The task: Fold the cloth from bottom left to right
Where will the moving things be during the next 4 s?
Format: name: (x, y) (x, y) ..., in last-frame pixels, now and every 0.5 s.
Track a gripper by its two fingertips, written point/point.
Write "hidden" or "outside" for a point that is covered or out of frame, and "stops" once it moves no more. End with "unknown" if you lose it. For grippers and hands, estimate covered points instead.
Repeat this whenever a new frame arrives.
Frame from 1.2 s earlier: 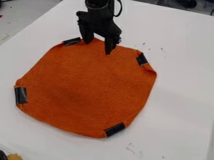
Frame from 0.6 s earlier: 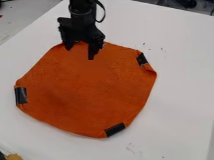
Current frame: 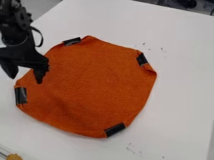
orange cloth: (86, 87) (86, 87) (85, 87) (76, 90) (75, 92) (78, 94) (81, 94) stops
black gripper: (13, 79)/(39, 84) (5, 90)/(30, 94) (6, 98)/(22, 100) (5, 99)/(10, 100) (13, 86)/(17, 87) (30, 73)/(34, 74) (58, 73)/(62, 74) (69, 66)/(80, 70) (80, 59)/(99, 65)

